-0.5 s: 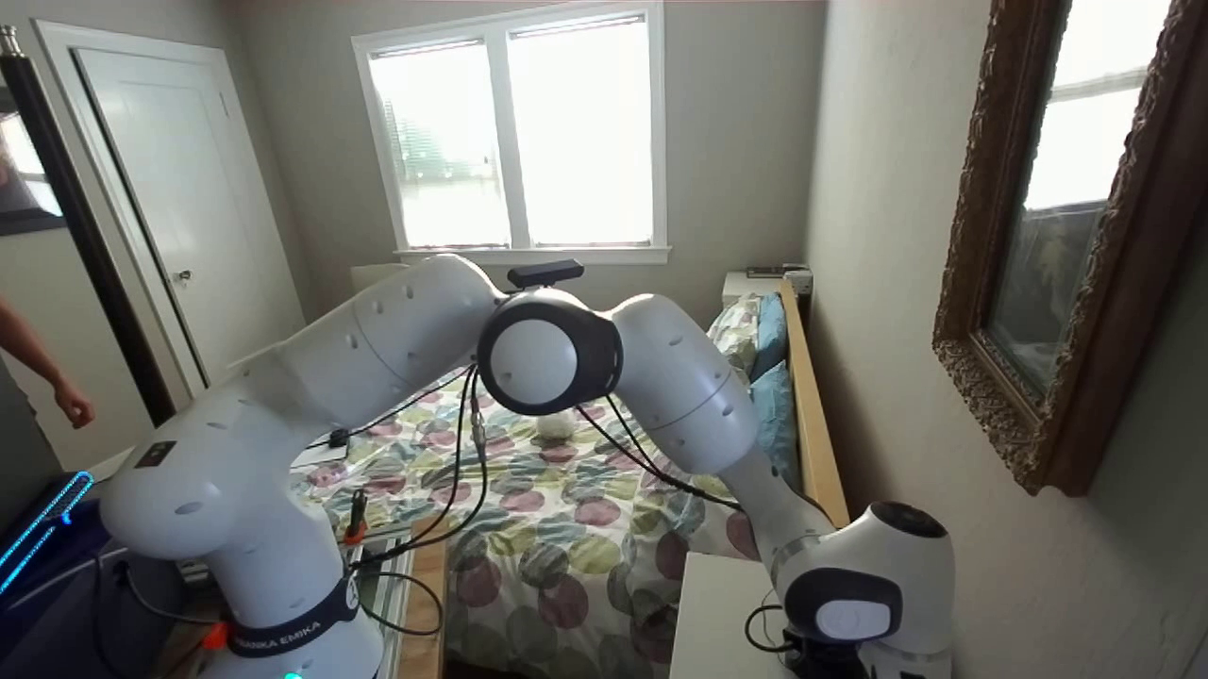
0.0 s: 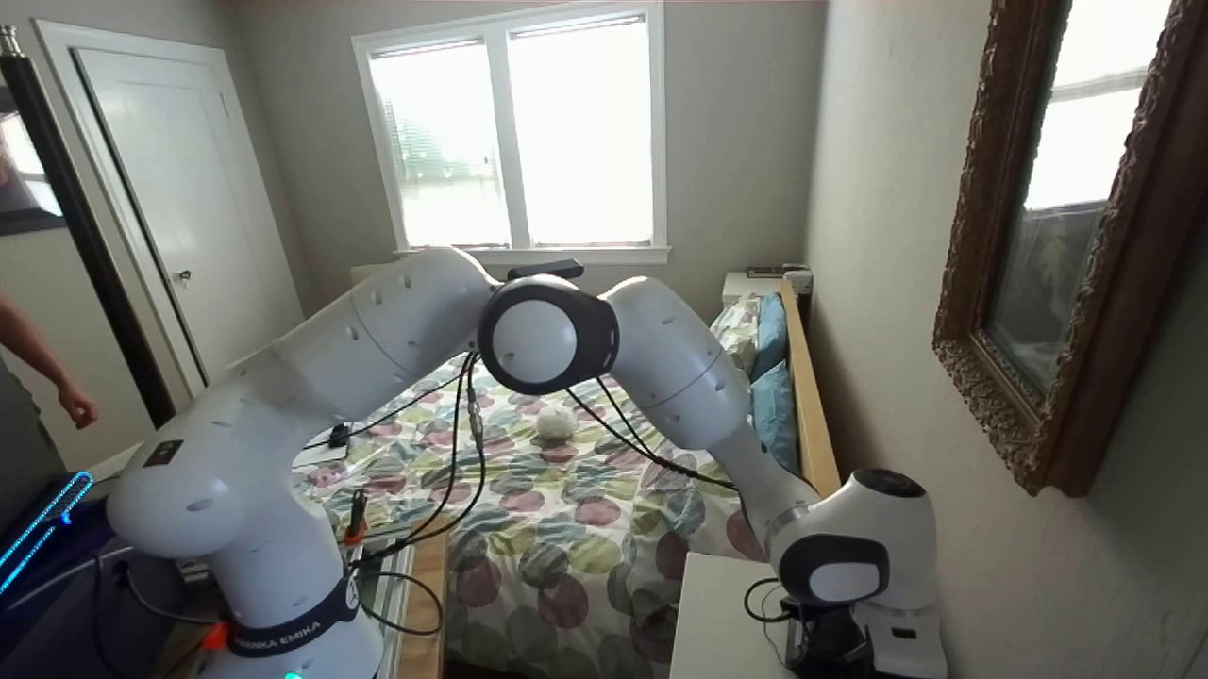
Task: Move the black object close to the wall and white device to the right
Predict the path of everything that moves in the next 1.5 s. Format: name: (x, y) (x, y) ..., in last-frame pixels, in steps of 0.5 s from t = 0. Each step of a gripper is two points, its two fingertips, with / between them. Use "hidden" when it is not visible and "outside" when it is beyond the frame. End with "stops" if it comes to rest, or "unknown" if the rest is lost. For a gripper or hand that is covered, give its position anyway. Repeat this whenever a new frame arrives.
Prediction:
gripper: outside outside outside outside/(731, 630)

